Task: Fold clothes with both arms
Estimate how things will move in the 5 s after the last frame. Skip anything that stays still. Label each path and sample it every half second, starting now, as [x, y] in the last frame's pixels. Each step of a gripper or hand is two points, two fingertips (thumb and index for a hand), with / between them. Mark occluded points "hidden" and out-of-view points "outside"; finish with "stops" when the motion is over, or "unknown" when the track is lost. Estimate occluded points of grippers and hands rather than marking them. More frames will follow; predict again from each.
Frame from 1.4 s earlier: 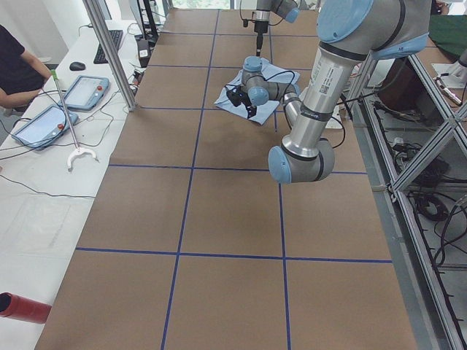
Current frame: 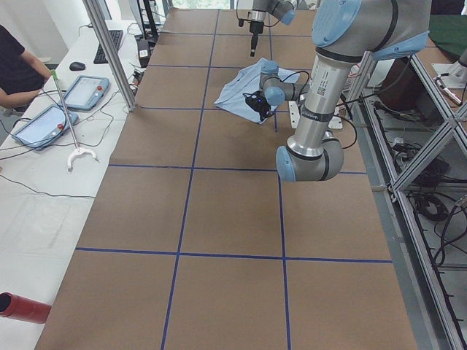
light blue cloth: [257, 90] [249, 95] [242, 100] [235, 104] [227, 106] [219, 108] [213, 110] stops
robot's left gripper: [263, 122]/[262, 121] [254, 120]/[253, 120] [228, 123]/[227, 123] [201, 123]/[201, 123] [181, 121]/[181, 121] [170, 122]/[170, 122] [166, 120]/[166, 120] [163, 123]/[163, 118] [169, 126]/[169, 112] [184, 125]/[184, 110] [192, 123]/[192, 107]
robot's right gripper: [253, 58]/[253, 56] [252, 59]/[252, 56] [251, 59]/[252, 57] [248, 60]/[249, 58] [247, 61]/[248, 58] [246, 62]/[247, 60] [244, 64]/[245, 61] [244, 65]/[245, 62] [243, 71]/[242, 67] [240, 86]/[237, 79] [247, 96]/[240, 88]

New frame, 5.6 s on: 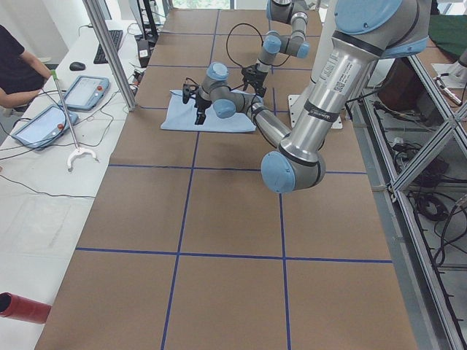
robot's right gripper: [255, 102]/[245, 92] [258, 104]/[249, 95] [259, 104]/[251, 96] [257, 103]/[253, 99] [258, 103]/[253, 99] [258, 104]/[254, 100] [256, 102]/[256, 101] [254, 101]/[254, 101] [252, 94]/[252, 94] [256, 90]/[256, 90] [254, 87]/[254, 86]

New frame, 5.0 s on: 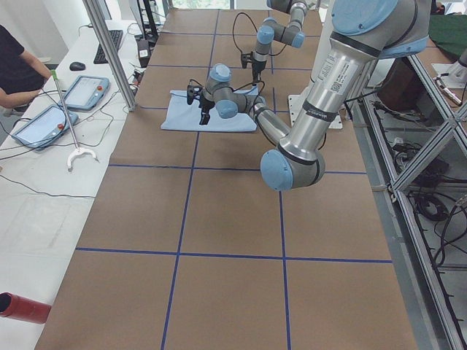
robot's left gripper: [201, 124]/[201, 109] [200, 125]/[200, 110] [200, 125]/[200, 110] [200, 125]/[200, 109] [200, 124]/[200, 109] [200, 123]/[200, 108] [200, 122]/[200, 107] [202, 120]/[202, 105] [203, 118]/[203, 103] [207, 118]/[206, 103] [226, 123]/[221, 108]
robot's right gripper: [254, 86]/[254, 86] [250, 88]/[248, 81] [247, 95]/[244, 85] [248, 96]/[244, 85] [248, 96]/[244, 85] [247, 95]/[244, 84] [246, 94]/[242, 83] [242, 90]/[238, 79] [237, 85]/[234, 75] [234, 82]/[231, 72] [238, 77]/[236, 69]

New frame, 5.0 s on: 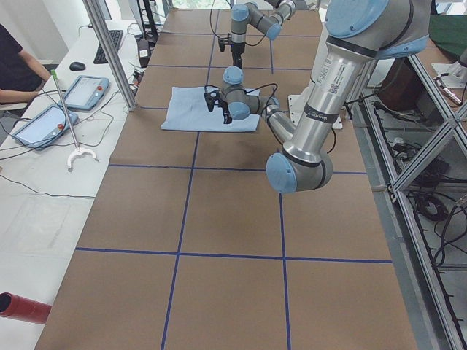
robot's left gripper: [228, 124]/[222, 109] [251, 128]/[243, 117] [256, 131]/[248, 120] [256, 133]/[249, 123] [258, 133]/[251, 124] [258, 133]/[252, 125] [257, 132]/[251, 125] [256, 133]/[251, 126] [256, 134]/[251, 127] [255, 132]/[253, 129] [254, 127]/[254, 127]

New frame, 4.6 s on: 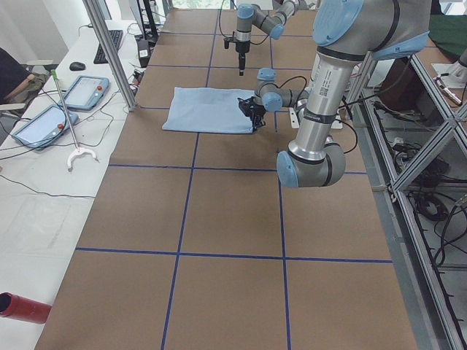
light blue cloth: [213, 111] [213, 111] [214, 110] [215, 110] [217, 111] [218, 111] [218, 111] [219, 111] [225, 112] [232, 112] [236, 113]
human hand on the left: outside outside outside outside [15, 39]/[17, 47] [16, 78]/[19, 84] [28, 92]/[30, 98] [16, 96]/[20, 102] outside outside outside
human hand on the right: outside outside outside outside [6, 22]/[9, 25] [25, 60]/[30, 62] [40, 73]/[46, 77] outside outside outside outside
robot's left gripper: [254, 131]/[254, 130] [255, 126]/[254, 125] [257, 119]/[257, 118] [259, 118]/[259, 118] [261, 118]/[261, 117] [263, 119]/[262, 118] [263, 118]/[262, 118] [263, 118]/[262, 117] [263, 118]/[262, 117] [269, 114]/[268, 113] [284, 109]/[283, 108]
robot's right gripper: [242, 77]/[241, 70] [243, 78]/[242, 71] [253, 89]/[256, 82] [260, 97]/[267, 91] [259, 98]/[266, 92] [257, 98]/[264, 92] [257, 99]/[264, 93] [260, 99]/[262, 96] [260, 97]/[261, 97] [265, 94]/[265, 94] [278, 88]/[279, 88]

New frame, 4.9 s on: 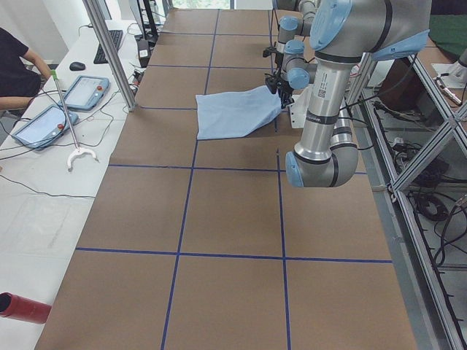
light blue cloth: [237, 113] [234, 114] [231, 115] [226, 115] [221, 115] [217, 115] stops
robot's left gripper: [282, 109]/[282, 108] [278, 108]/[278, 108] [252, 111]/[252, 111] [229, 112]/[228, 112] [196, 123]/[193, 118] [185, 130]/[180, 118] [184, 130]/[181, 117] [163, 146]/[168, 132] [126, 204]/[143, 185] [152, 260]/[169, 235] [169, 280]/[184, 253]
robot's right gripper: [277, 89]/[277, 89] [271, 88]/[271, 88] [243, 88]/[243, 88] [224, 91]/[224, 91] [203, 94]/[204, 93] [189, 93]/[194, 87] [190, 84]/[196, 77] [196, 49]/[197, 42] [210, 19]/[208, 13] [226, 8]/[224, 3] [234, 9]/[233, 5]

